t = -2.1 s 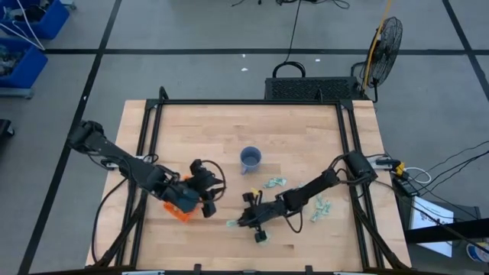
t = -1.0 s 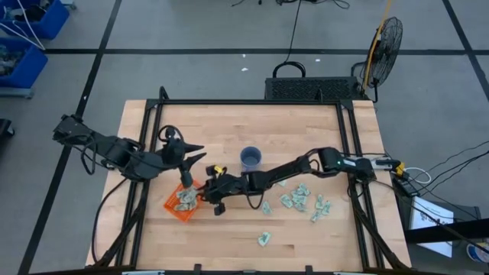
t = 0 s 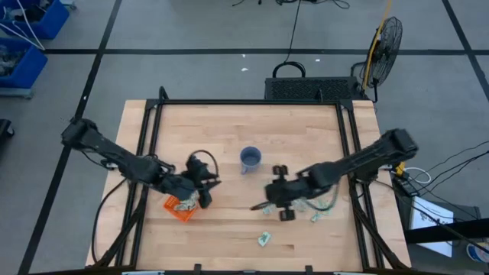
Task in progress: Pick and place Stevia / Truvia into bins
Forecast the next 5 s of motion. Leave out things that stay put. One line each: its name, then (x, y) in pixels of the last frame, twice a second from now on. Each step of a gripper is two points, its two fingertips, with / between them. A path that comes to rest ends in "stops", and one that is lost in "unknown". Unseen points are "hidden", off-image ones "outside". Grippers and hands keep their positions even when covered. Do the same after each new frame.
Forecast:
robot's left gripper: (220, 176)/(222, 181) (237, 192)/(239, 196) (246, 189)/(248, 194) (247, 185)/(249, 189) (247, 185)/(249, 189) (251, 184)/(252, 188) (250, 180)/(252, 183) (250, 175)/(252, 178) (259, 194)/(260, 200) (263, 227)/(263, 233) (261, 236)/(259, 242)
robot's right gripper: (269, 199)/(269, 193) (282, 195)/(280, 189) (286, 192)/(285, 185) (286, 192)/(284, 185) (286, 192)/(284, 185) (286, 192)/(284, 186) (286, 192)/(284, 185) (286, 192)/(284, 185) (284, 190)/(282, 184) (279, 184)/(278, 178) (278, 184)/(278, 178)

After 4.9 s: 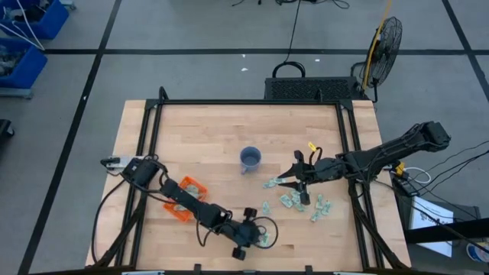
robot's left gripper: (261, 236)/(259, 241) (265, 232)/(263, 237) (269, 229)/(267, 234) (266, 231)/(265, 231) (250, 218)/(250, 218) (183, 199)/(183, 199) (178, 205)/(179, 205) (174, 203)/(175, 205) (182, 196)/(184, 202) (202, 180)/(205, 186) (214, 178)/(217, 184)
robot's right gripper: (278, 184)/(278, 178) (278, 184)/(278, 178) (278, 184)/(278, 178) (278, 184)/(278, 178) (278, 184)/(278, 178) (279, 184)/(278, 178) (279, 184)/(278, 178) (279, 184)/(278, 178) (277, 186)/(276, 180) (268, 186)/(268, 180) (266, 186)/(265, 181)

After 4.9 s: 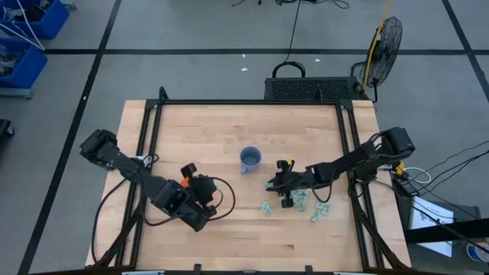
green sweetener packet: hidden hidden (263, 185) (254, 187) (222, 191) (202, 193) (197, 195) (192, 196) hidden hidden hidden
green sweetener packet: (270, 184) (268, 185) (265, 185) (261, 190) (259, 194) (259, 195) (259, 195) (259, 195) hidden (259, 195) (259, 195)
robot's left gripper: (213, 180)/(216, 186) (215, 174)/(218, 181) (215, 175)/(218, 181) (215, 175)/(218, 181) (201, 157)/(204, 163) (196, 145)/(201, 150) (196, 145)/(201, 151) (197, 149)/(201, 155) (216, 172)/(219, 178) (238, 197)/(239, 204) (260, 196)/(262, 202)
robot's right gripper: (267, 188)/(267, 183) (265, 185)/(265, 180) (262, 183)/(262, 182) (250, 187)/(250, 187) (225, 187)/(225, 187) (192, 180)/(192, 180) (191, 185)/(191, 182) (212, 199)/(212, 194) (260, 205)/(260, 201) (276, 210)/(274, 205) (283, 197)/(282, 193)

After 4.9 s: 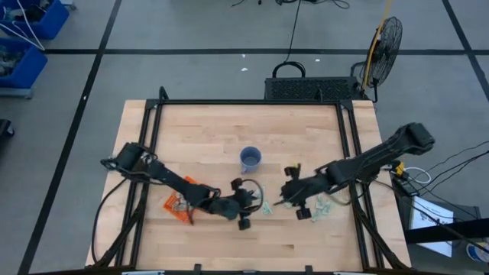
green sweetener packet: (259, 195) (259, 195) (259, 195) (231, 198) (202, 202) (191, 202) hidden hidden hidden hidden hidden
green sweetener packet: (266, 207) (266, 207) (266, 207) (266, 207) (266, 207) (266, 207) (266, 207) (266, 207) (265, 207) (260, 205) (241, 202)
robot's left gripper: (258, 199)/(260, 205) (259, 191)/(261, 196) (259, 197)/(259, 198) (228, 198)/(228, 199) (185, 202)/(185, 202) (182, 201)/(185, 205) (192, 192)/(195, 197) (192, 192)/(195, 197) (192, 192)/(195, 197) (192, 192)/(195, 196) (198, 185)/(201, 190)
robot's right gripper: (281, 201)/(280, 197) (288, 184)/(288, 179) (290, 182)/(289, 177) (288, 182)/(288, 178) (288, 182)/(287, 178) (288, 183)/(287, 178) (275, 209)/(273, 205) (266, 211)/(263, 203) (264, 209)/(262, 202) (261, 203)/(260, 199) (241, 198)/(241, 198)

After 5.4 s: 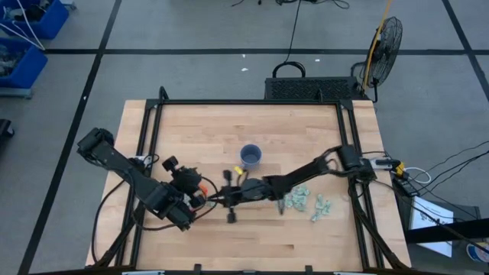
green sweetener packet: (206, 201) hidden hidden hidden hidden hidden hidden (193, 196) stops
green sweetener packet: (287, 201) (287, 201) (287, 201) (287, 201) hidden hidden hidden (286, 201) (284, 201) (276, 202) (244, 199)
robot's left gripper: (197, 168)/(200, 174) (195, 168)/(199, 173) (195, 170)/(199, 175) (203, 173)/(207, 178) (207, 176)/(212, 182) (235, 188)/(238, 194) (264, 192)/(265, 198) (282, 193)/(283, 199) (279, 195)/(279, 199) (273, 199)/(273, 199) (217, 188)/(217, 188)
robot's right gripper: (207, 198)/(207, 198) (193, 192)/(193, 189) (195, 196)/(195, 191) (225, 195)/(224, 190) (257, 195)/(256, 190) (286, 180)/(287, 175) (291, 169)/(292, 164) stops

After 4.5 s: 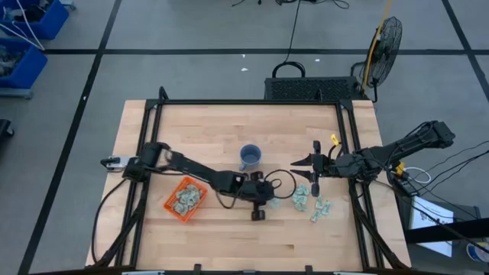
green sweetener packet: (274, 202) (242, 199) (210, 196) (193, 195) (193, 196) hidden hidden hidden hidden hidden (189, 196)
green sweetener packet: (319, 202) (319, 202) (319, 202) (319, 202) (319, 202) hidden hidden (285, 216) (276, 203) (269, 195) (268, 199)
robot's left gripper: (271, 198)/(271, 198) (213, 188)/(213, 188) (177, 193)/(178, 193) (179, 192)/(179, 192) (185, 191)/(186, 192) (189, 187)/(190, 188) (190, 186)/(191, 186) (192, 183)/(193, 184) (227, 188)/(227, 189) (255, 192)/(255, 193) (260, 199)/(259, 202)
robot's right gripper: (291, 169)/(291, 164) (291, 170)/(291, 165) (291, 170)/(291, 166) (289, 181)/(289, 175) (294, 195)/(294, 191) (303, 209)/(303, 204) (304, 213)/(303, 208) (295, 216)/(295, 216) (272, 194)/(272, 194) (271, 200)/(271, 200) (269, 201)/(269, 201)

